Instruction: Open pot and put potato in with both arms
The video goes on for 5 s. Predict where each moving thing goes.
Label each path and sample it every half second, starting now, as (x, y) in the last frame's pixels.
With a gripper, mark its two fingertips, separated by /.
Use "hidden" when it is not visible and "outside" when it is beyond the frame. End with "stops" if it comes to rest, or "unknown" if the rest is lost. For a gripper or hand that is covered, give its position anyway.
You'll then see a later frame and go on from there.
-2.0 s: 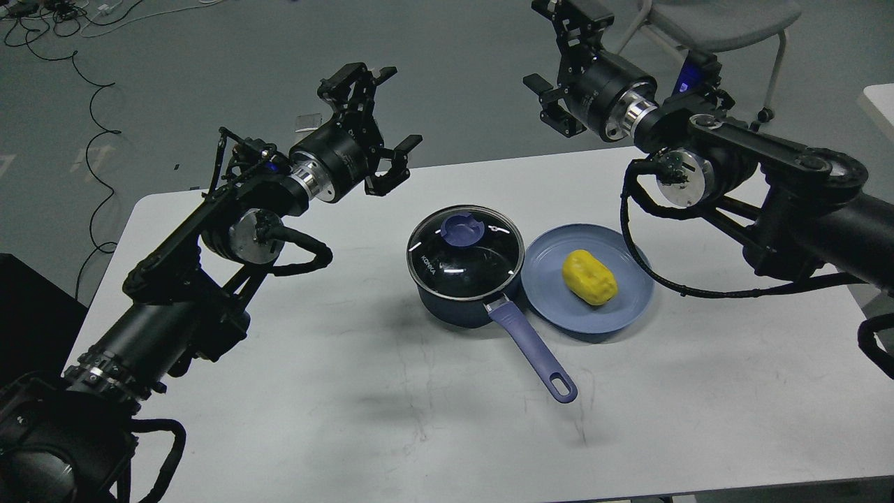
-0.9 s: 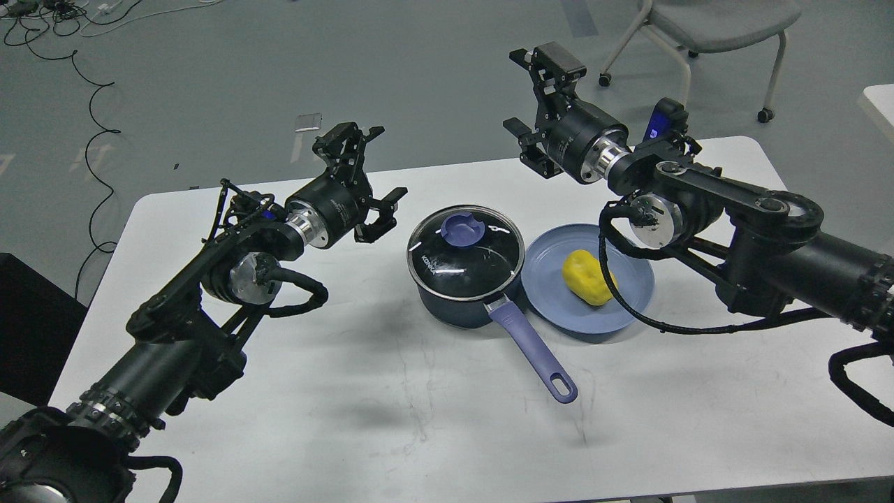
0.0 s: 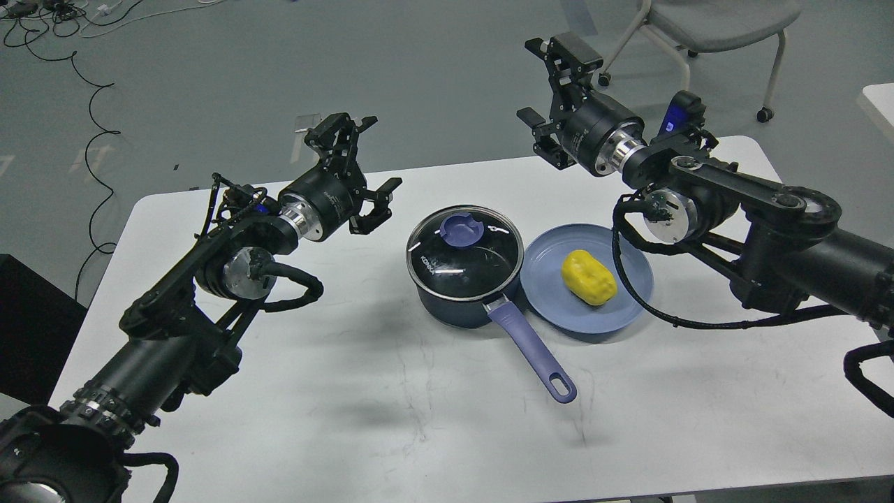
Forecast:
glass lid with blue knob: (465, 251) (465, 251) (465, 251) (465, 251) (465, 251) (465, 251) (465, 251) (465, 251) (469, 253) (470, 254) (439, 235)
robot's left gripper: (372, 115)/(397, 171) (368, 75)/(369, 131) (476, 167)/(427, 152) (480, 216)/(433, 181) (481, 228)/(435, 199) (505, 235)/(459, 204) (511, 239)/(465, 210) (505, 241)/(459, 212) (509, 256)/(464, 226) (496, 244)/(465, 225) (495, 234)/(470, 219)
robot's right gripper: (527, 43)/(517, 108) (595, 29)/(577, 95) (666, 62)/(641, 124) (677, 70)/(652, 131) (684, 87)/(660, 147) (684, 94)/(661, 153) (688, 99)/(665, 158) (693, 102)/(670, 161) (698, 102)/(674, 160) stops

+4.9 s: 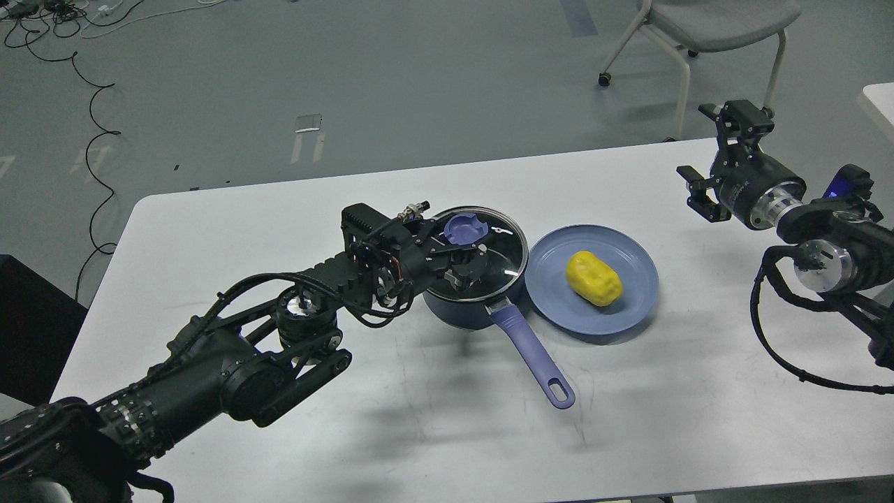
glass lid with blue knob: (469, 253) (366, 190) (309, 255) (304, 300) (310, 311) (312, 321) stops
robot's left gripper: (493, 241)/(469, 226) (413, 163)/(387, 150) (288, 262)/(263, 250) (332, 285)/(308, 275) (325, 297)/(298, 287) (335, 318)/(300, 304) (309, 266)/(264, 264) (213, 123)/(192, 159) (197, 111)/(179, 149) stops
robot's right gripper: (701, 106)/(678, 164) (700, 105)/(677, 163) (701, 108)/(679, 166) (700, 110)/(678, 167) (700, 110)/(678, 167) (699, 107)/(677, 165) (663, 114)/(651, 170) (603, 207)/(638, 221) (593, 275)/(618, 269) (572, 278)/(591, 272) (581, 286)/(595, 280)

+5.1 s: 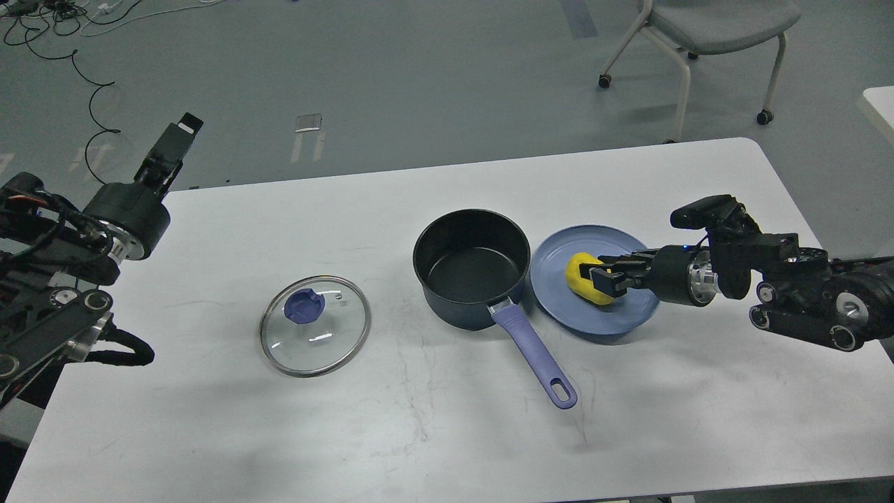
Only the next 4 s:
yellow potato: (592, 278) (546, 205) (480, 225) (452, 246) (443, 266) (459, 285) (466, 291) (461, 288) (457, 284)
robot's left gripper: (198, 116)/(180, 153) (198, 116)/(180, 153) (192, 114)/(174, 151) (184, 112)/(166, 150) (259, 194)/(221, 197) (303, 290)/(261, 258) (322, 308)/(283, 274) (328, 307)/(288, 273) (296, 130)/(255, 135)
robot's right gripper: (585, 281)/(600, 275) (556, 180)/(571, 175) (449, 228)/(487, 212) (448, 169)/(486, 178) (594, 29)/(571, 99) (673, 34)/(636, 101) (686, 54)/(650, 119) (688, 57)/(652, 121) (684, 42)/(646, 108)

